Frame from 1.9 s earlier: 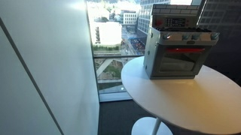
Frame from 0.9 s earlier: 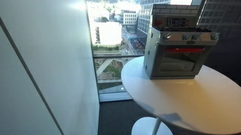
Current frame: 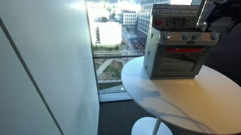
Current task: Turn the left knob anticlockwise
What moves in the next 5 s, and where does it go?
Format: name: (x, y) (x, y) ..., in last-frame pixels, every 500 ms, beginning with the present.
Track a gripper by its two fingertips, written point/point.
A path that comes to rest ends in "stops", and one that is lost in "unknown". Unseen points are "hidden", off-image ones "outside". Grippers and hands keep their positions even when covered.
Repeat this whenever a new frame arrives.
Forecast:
gripper: (225, 34)/(204, 33) (216, 34)/(196, 32) (213, 35)/(194, 32) (201, 37)/(184, 32) (191, 38)/(176, 32) (186, 39)/(172, 32) (184, 39)/(170, 32) (182, 39)/(169, 32) (182, 40)/(169, 33) (182, 40)/(168, 32) (181, 38)/(168, 31)

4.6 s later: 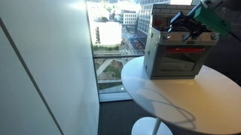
gripper: (181, 40)/(168, 32) (181, 38)/(168, 30) (179, 37)/(167, 29) (177, 37)/(165, 30) (175, 37)/(163, 30) (174, 37)/(162, 29) (173, 36)/(161, 29) (172, 36)/(160, 28) stops

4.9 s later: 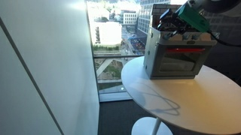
gripper: (170, 35)/(158, 27) (168, 36)/(161, 31) (167, 35)/(164, 34) (167, 35)/(165, 34) (168, 35)/(166, 34) (168, 35)/(166, 34) stops

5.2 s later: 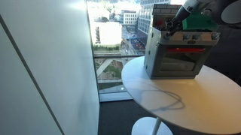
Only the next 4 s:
gripper: (171, 34)/(168, 34) (180, 32)/(169, 33) (191, 32)/(175, 32) (198, 36)/(181, 35) (207, 39)/(188, 38) (222, 39)/(200, 38) outside/(215, 32) outside/(236, 28) outside

